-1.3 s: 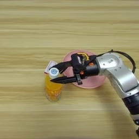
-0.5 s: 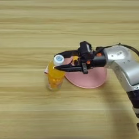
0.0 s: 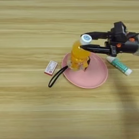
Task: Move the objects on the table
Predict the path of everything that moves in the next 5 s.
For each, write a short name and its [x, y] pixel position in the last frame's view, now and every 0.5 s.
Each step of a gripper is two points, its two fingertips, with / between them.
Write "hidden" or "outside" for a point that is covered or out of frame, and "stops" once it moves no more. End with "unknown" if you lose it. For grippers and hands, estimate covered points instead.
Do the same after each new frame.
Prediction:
orange juice bottle: [80, 53] [80, 58] [80, 63] [80, 67] stops
black robot gripper: [81, 36]/[80, 46] [80, 41]/[79, 51] [79, 46]/[79, 56] [79, 51]/[78, 60] [78, 50]/[77, 65] [77, 45]/[76, 66] [87, 31]/[85, 54] [111, 26]/[102, 44] [120, 38]/[107, 51] [124, 49]/[110, 60] [126, 58]/[113, 68]

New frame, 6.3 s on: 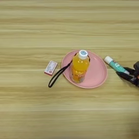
green and white glue stick: [117, 67] [113, 56] [102, 58] [97, 65] [96, 69] [95, 71] stops
black robot gripper: [122, 68]/[116, 72] [118, 57]/[112, 62] [106, 57]/[101, 64] [100, 63]/[95, 70] [101, 66]/[96, 74] [101, 67]/[96, 77] [101, 61]/[94, 75] [98, 54]/[91, 69] [96, 46]/[89, 64] [90, 45]/[83, 64] [84, 46]/[76, 64]

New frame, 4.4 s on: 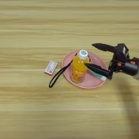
orange juice bottle: [80, 67] [80, 67] [80, 67] [80, 67] [80, 65] [81, 58] [89, 48] [103, 39] [112, 44] [121, 50] [125, 52]
green and white glue stick: [96, 72] [96, 72] [96, 72] [96, 72] [95, 72] [94, 72] [86, 76] [84, 75] stops
black robot gripper: [92, 45]/[84, 64] [84, 46]/[77, 65] [82, 47]/[76, 61] [80, 49]/[76, 58] [79, 48]/[76, 56] [82, 39]/[78, 48] [91, 28]/[87, 37] [107, 19]/[102, 27] [116, 25]/[111, 32] [124, 31]/[119, 37] [129, 35]/[123, 40]

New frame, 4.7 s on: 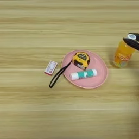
orange juice bottle: [125, 52] [126, 53] [127, 53] stops
black robot gripper: [128, 34]/[123, 39] [129, 36]/[124, 40] [131, 36]/[123, 42] [134, 32]/[121, 41] [138, 19]/[122, 31] [123, 10]/[109, 29] [104, 20]/[96, 43] [91, 41]/[89, 63] [80, 59]/[84, 80] [78, 65]/[84, 85] [78, 66]/[84, 86]

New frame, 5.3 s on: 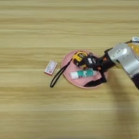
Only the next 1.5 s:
green and white glue stick: [83, 74] [84, 74] [84, 75] [85, 77]
black robot gripper: [77, 66]/[83, 86] [79, 69]/[85, 87] [79, 71]/[84, 85] [79, 73]/[82, 81]

